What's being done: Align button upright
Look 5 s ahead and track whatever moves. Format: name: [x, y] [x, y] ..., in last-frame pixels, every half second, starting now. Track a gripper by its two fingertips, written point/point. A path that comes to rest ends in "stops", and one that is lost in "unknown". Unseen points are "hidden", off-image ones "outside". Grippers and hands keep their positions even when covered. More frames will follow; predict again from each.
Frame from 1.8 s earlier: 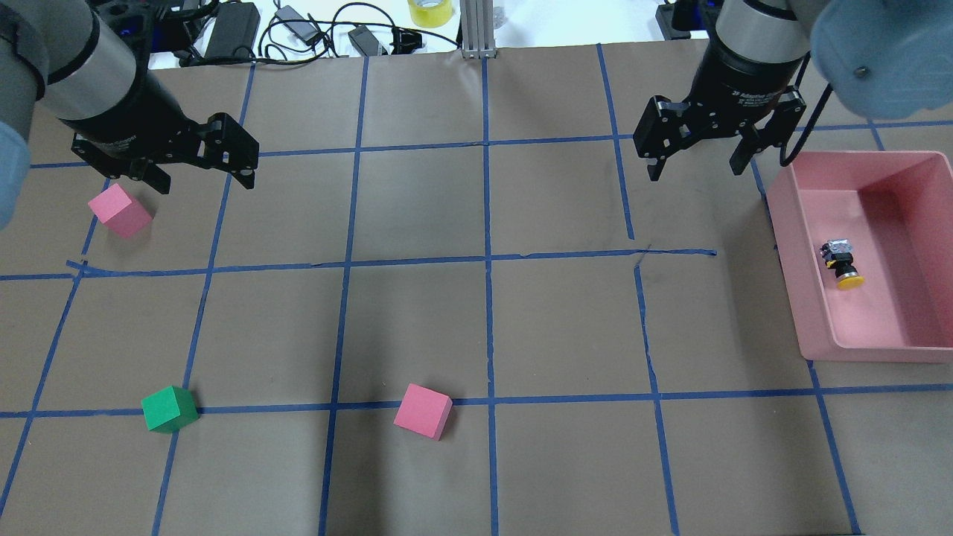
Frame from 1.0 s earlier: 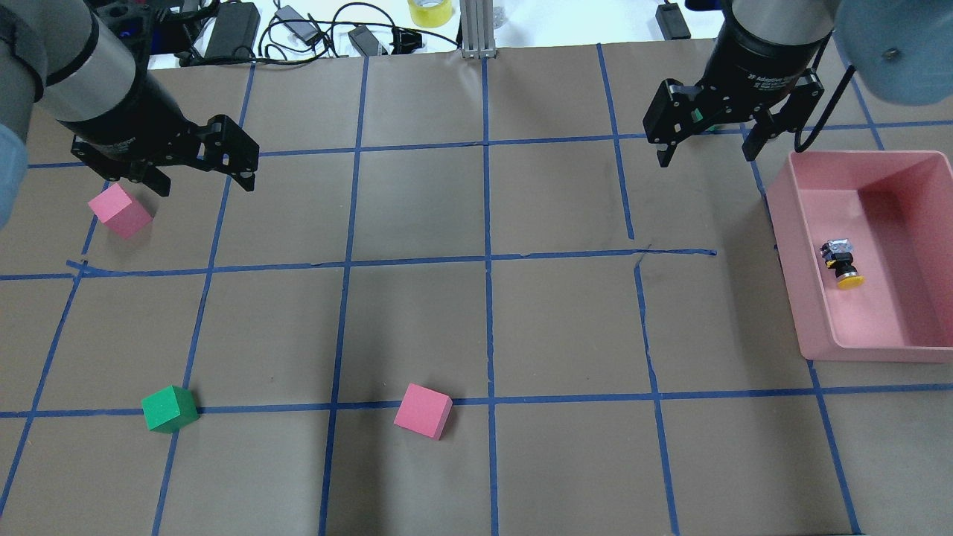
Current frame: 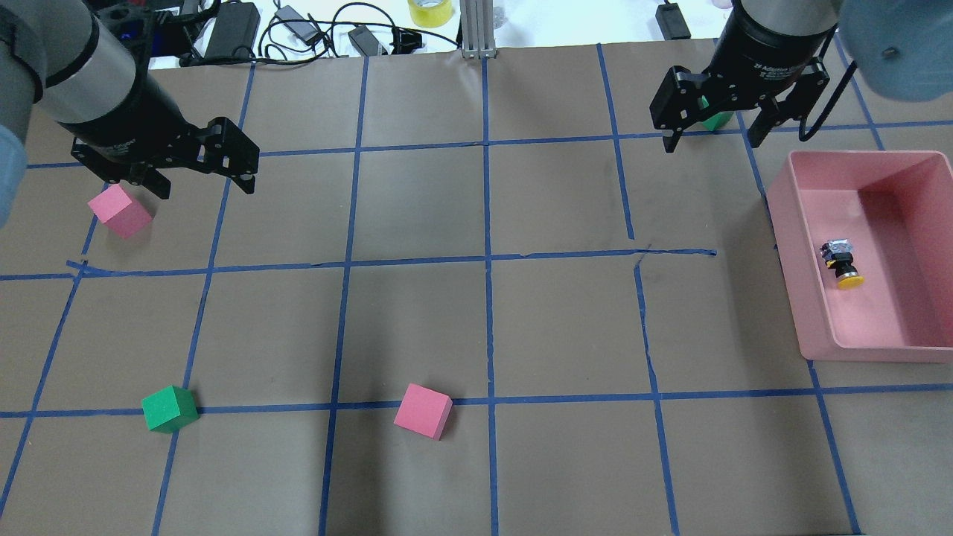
yellow-capped push button: [841, 264] [841, 264] [841, 264] [841, 264] [841, 264] [841, 264] [841, 264] [851, 254] [851, 235] [802, 203] [754, 172]
robot's right gripper: [670, 146]/[748, 142] [694, 139]/[773, 137] [805, 135]/[884, 135] [862, 201]/[935, 211] [853, 241]/[918, 250] [849, 257]/[912, 264] [841, 268]/[900, 275] [845, 273]/[878, 277] [868, 243]/[892, 246] [867, 197]/[893, 200] [768, 174]/[793, 178]

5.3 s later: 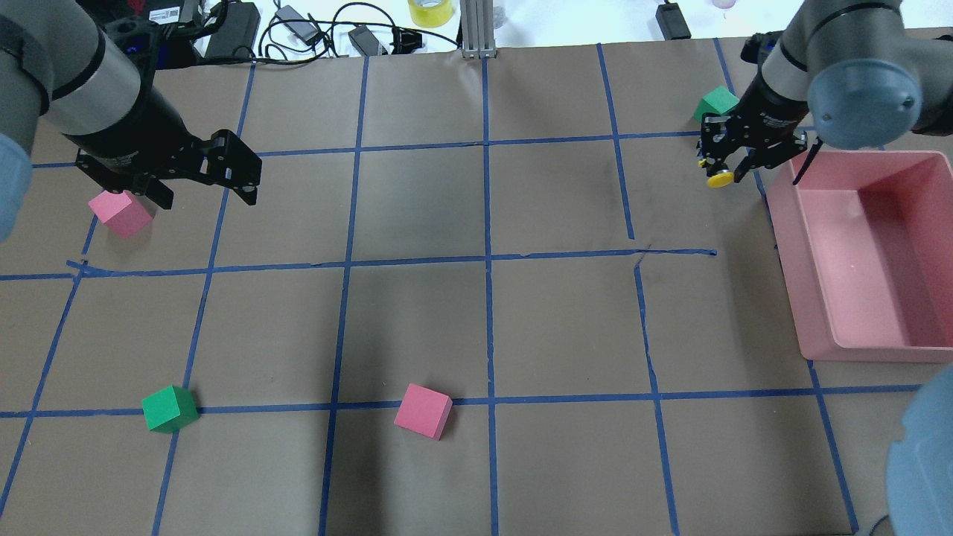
yellow-capped push button: [715, 164] [623, 170] [557, 181] [525, 194] [493, 207] [471, 216] stops
robot's right gripper: [709, 172]/[732, 177] [618, 176]/[640, 182] [536, 191]/[555, 199] [485, 209]/[504, 216] [466, 222]/[485, 229] [460, 216]/[494, 228] [472, 213]/[527, 227] [552, 211]/[619, 219] [593, 203]/[667, 205] [603, 197]/[677, 197] [613, 185]/[688, 184]

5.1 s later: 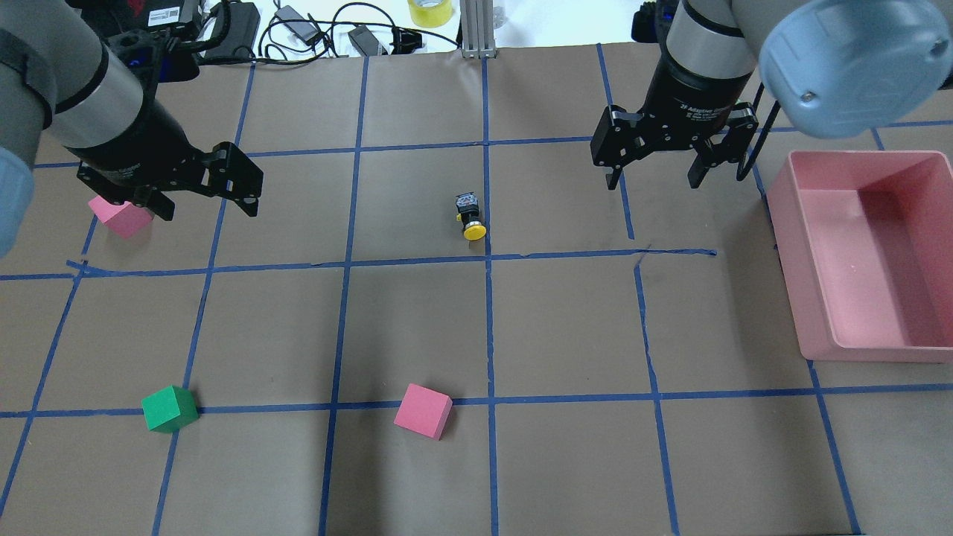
robot's left gripper: [174, 213]/[252, 209] [175, 214]/[253, 210] [197, 229]/[272, 220] [280, 241]/[345, 229] [356, 262]/[413, 246] [408, 256]/[458, 240] [446, 234]/[491, 216] [456, 230]/[499, 216] [454, 226]/[490, 216] [450, 226]/[482, 218] [453, 224]/[480, 217]
robot's right gripper: [613, 183]/[688, 183] [619, 181]/[697, 180] [631, 181]/[710, 178] [641, 181]/[722, 176] [641, 187]/[720, 179] [643, 190]/[721, 178] [643, 194]/[720, 180] [643, 198]/[719, 183] [645, 204]/[721, 189] stops

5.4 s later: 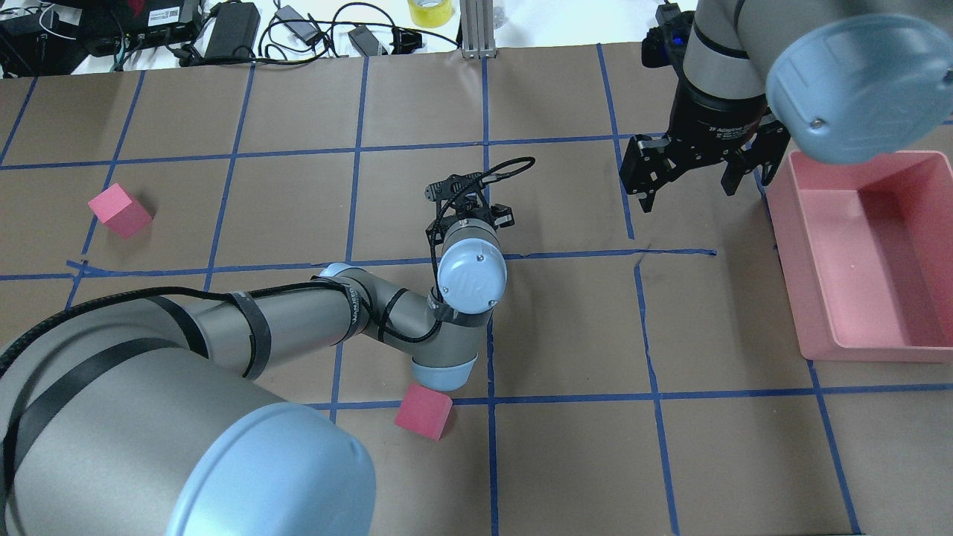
yellow-capped push button: hidden hidden [468, 217] [490, 239] [486, 228] stops
robot's left gripper: [459, 213]/[477, 209] [443, 198]/[462, 194] [461, 228]/[480, 221] [485, 253]/[501, 241] [482, 240]/[497, 228] [476, 243]/[491, 230] [469, 245]/[493, 225] [416, 219]/[462, 185] [319, 184]/[388, 162] [241, 169]/[321, 164] [152, 162]/[236, 162]

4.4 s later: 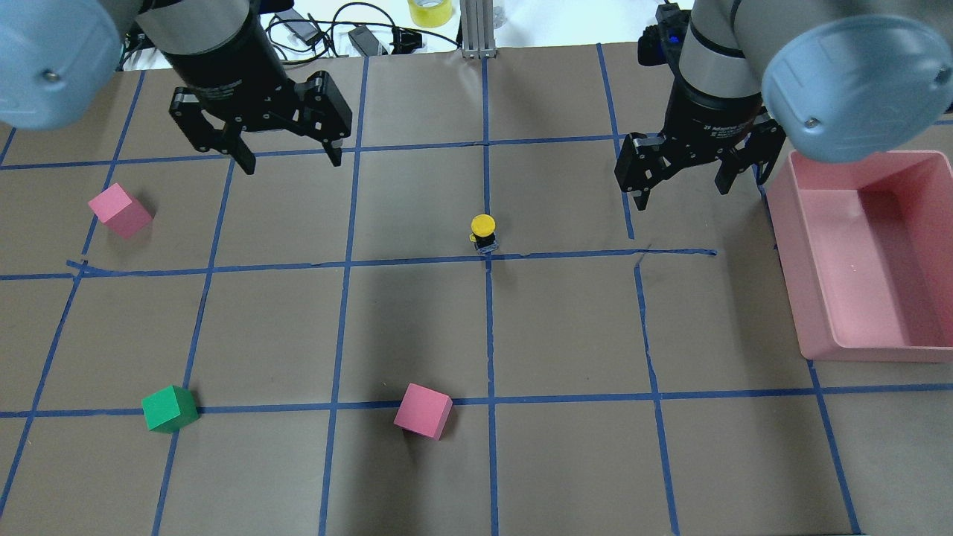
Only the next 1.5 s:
robot's left gripper: [255, 167]/[334, 159] [160, 163]/[244, 163] [130, 161]/[215, 161] [129, 162]/[215, 163]
robot's right gripper: [641, 203]/[716, 190] [642, 203]/[718, 189] [640, 201]/[716, 189] [576, 189]/[642, 184]

